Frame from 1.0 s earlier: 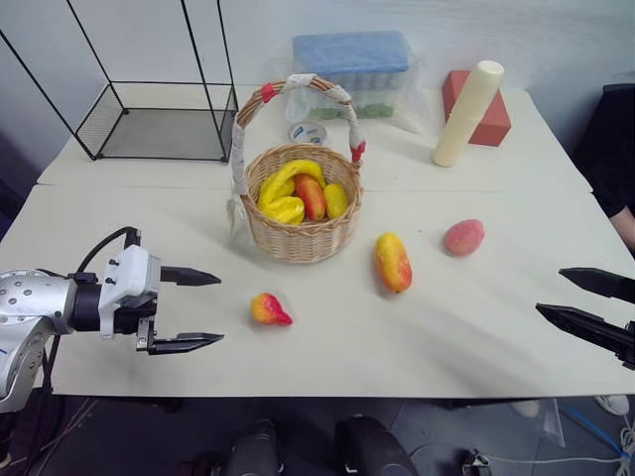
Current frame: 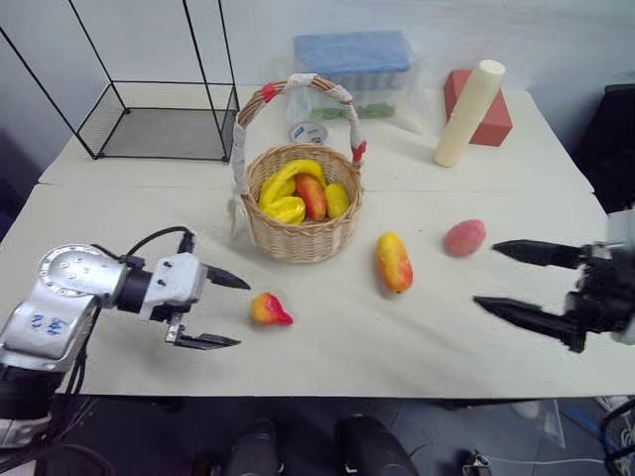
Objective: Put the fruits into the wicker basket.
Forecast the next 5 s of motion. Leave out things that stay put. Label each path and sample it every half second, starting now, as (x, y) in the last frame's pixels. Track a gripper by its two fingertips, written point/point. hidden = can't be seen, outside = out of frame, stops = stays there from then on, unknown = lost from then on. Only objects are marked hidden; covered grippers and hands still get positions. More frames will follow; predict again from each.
red and yellow pear: (270, 310) (275, 313) (278, 309) (291, 204) (314, 221) (311, 225) (304, 222) (295, 222) (300, 220) hidden hidden
yellow-orange mango: (394, 262) (398, 263) (398, 263) (395, 262) (399, 262) (399, 262) (401, 259) (374, 186) (309, 192) (320, 200) (311, 202)
left gripper: (251, 288)/(241, 342) (284, 296)/(267, 341) (286, 296)/(275, 323) (286, 195)/(303, 216) (282, 178)/(311, 211) (300, 225)/(292, 288) (308, 214)/(302, 276) (283, 191)/(286, 250) (275, 182)/(287, 238) (300, 180)/(307, 239) (320, 183)/(325, 245)
right gripper: (491, 247)/(472, 298) (444, 263)/(435, 328) (440, 266)/(430, 329) (440, 251)/(422, 310) (442, 241)/(419, 297) (423, 238)/(387, 261) (413, 258)/(379, 275) (394, 185)/(355, 204) (317, 180)/(290, 201) (457, 172)/(418, 199) (509, 228)/(466, 237)

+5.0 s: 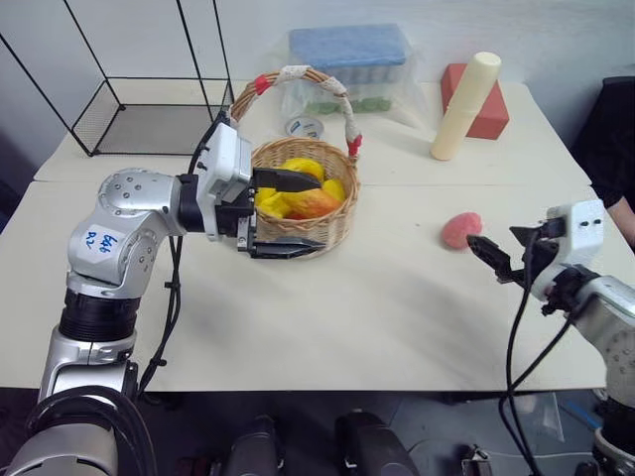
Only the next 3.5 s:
yellow-orange mango: (311, 202) (311, 202) (303, 201) (305, 201) (303, 201) (302, 201) (337, 196) (388, 187)
pink peach: (461, 230) (463, 231) (405, 186) (328, 169) (286, 189) (264, 198) (298, 187) (349, 170)
wicker basket: (296, 181) (296, 181) (288, 182) (288, 181) (284, 181) (284, 181) (327, 172) (389, 159)
left gripper: (320, 183)/(325, 245) (319, 180)/(324, 244) (284, 168)/(298, 226) (267, 159)/(286, 213) (268, 154)/(288, 210) (269, 151)/(289, 207) (276, 150)/(295, 206) (287, 152)/(305, 208)
right gripper: (509, 228)/(466, 237) (474, 222)/(438, 220) (413, 178)/(373, 178) (354, 154)/(314, 160) (357, 147)/(319, 160) (350, 142)/(324, 152) (385, 140)/(373, 143) (460, 137)/(449, 138)

